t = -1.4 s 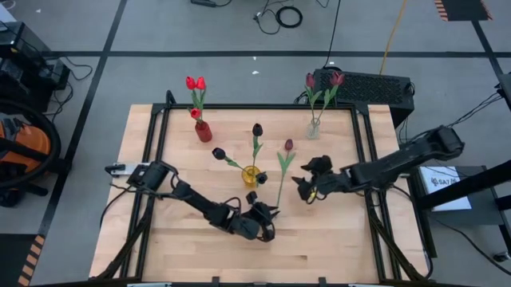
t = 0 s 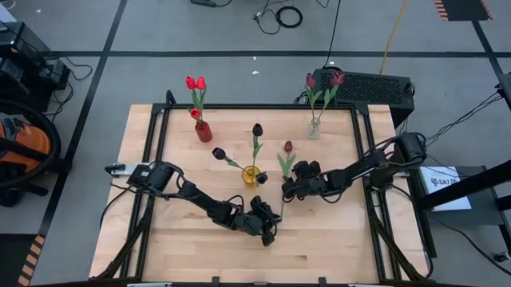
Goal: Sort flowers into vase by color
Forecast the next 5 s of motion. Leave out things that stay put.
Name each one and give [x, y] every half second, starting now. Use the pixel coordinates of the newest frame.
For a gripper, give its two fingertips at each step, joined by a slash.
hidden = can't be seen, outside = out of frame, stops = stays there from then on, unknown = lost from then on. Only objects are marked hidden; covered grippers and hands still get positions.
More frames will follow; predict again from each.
purple tulip with green stem: [285, 175] [292, 164] [299, 154] [310, 143] [319, 140] [318, 161] [317, 177] [317, 179] [320, 183] [323, 184] [326, 185]
robot's left gripper: [279, 217]/[281, 220] [279, 218]/[280, 222] [281, 223]/[282, 226] [287, 224]/[288, 228] [308, 216]/[308, 221] [321, 211]/[322, 216] [321, 208]/[323, 222] [316, 212]/[319, 226] [320, 202]/[323, 215] [324, 211]/[324, 215] [323, 215]/[323, 216]
robot's right gripper: [284, 176]/[292, 170] [281, 175]/[285, 172] [289, 168]/[289, 168] [313, 147]/[313, 147] [325, 144]/[325, 144] [321, 169]/[321, 169] [317, 186]/[317, 186] [318, 186]/[318, 186] [320, 191]/[320, 191] [319, 192]/[319, 192] [318, 199]/[315, 192]

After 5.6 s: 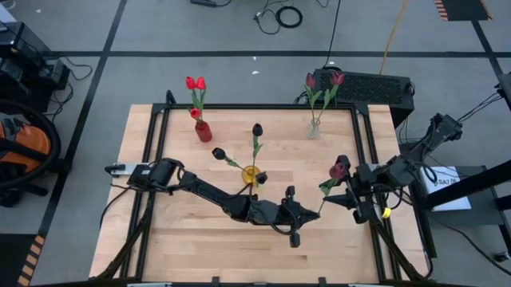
purple tulip with green stem: [331, 185] [333, 179] [334, 178] [335, 160] [335, 124] [326, 105] [327, 106] [329, 116] stops
robot's left gripper: [319, 215]/[319, 216] [318, 214]/[319, 215] [317, 211]/[317, 213] [298, 229]/[300, 237] [291, 242]/[293, 251] [292, 244]/[294, 252] [292, 246]/[293, 255] [292, 246]/[293, 255] [292, 246]/[292, 255] [290, 249]/[291, 258] [283, 244]/[283, 254]
robot's right gripper: [323, 198]/[319, 187] [323, 194]/[321, 190] [323, 192]/[323, 191] [324, 172]/[324, 172] [329, 124]/[329, 124] [322, 106]/[322, 106] [324, 110]/[324, 110] [322, 114]/[324, 113] [319, 120]/[325, 116] [315, 139]/[322, 132] [316, 172]/[315, 165]

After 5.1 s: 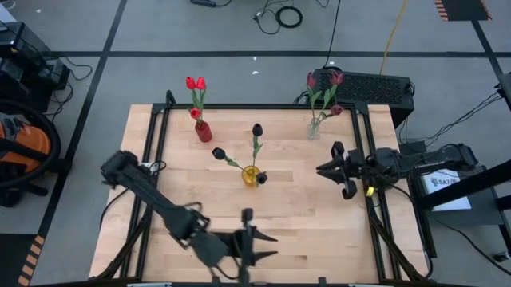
robot's left gripper: [279, 241]/[278, 252] [242, 215]/[242, 216] [223, 205]/[223, 206] [212, 197]/[212, 198] [209, 196]/[208, 196] [208, 192]/[208, 193] [211, 186]/[211, 186] [213, 180]/[213, 180] [209, 177]/[209, 177] [202, 177]/[202, 177] [199, 174]/[199, 174]
robot's right gripper: [317, 172]/[316, 169] [319, 177]/[319, 177] [318, 181]/[318, 180] [314, 185]/[314, 185] [313, 190]/[313, 190] [313, 195]/[313, 195] [314, 192]/[314, 192] [319, 188]/[319, 188] [323, 187]/[323, 187] [323, 188]/[323, 188] [323, 184]/[323, 184]

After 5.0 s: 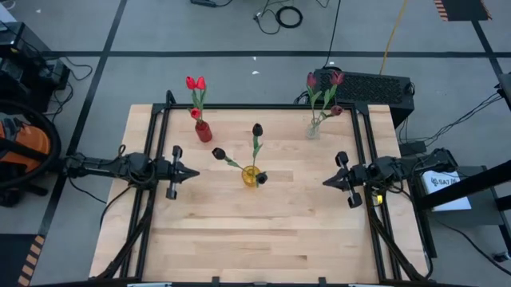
robot's right gripper: [323, 184]/[323, 184] [321, 176]/[321, 176] [320, 169]/[320, 169] stops

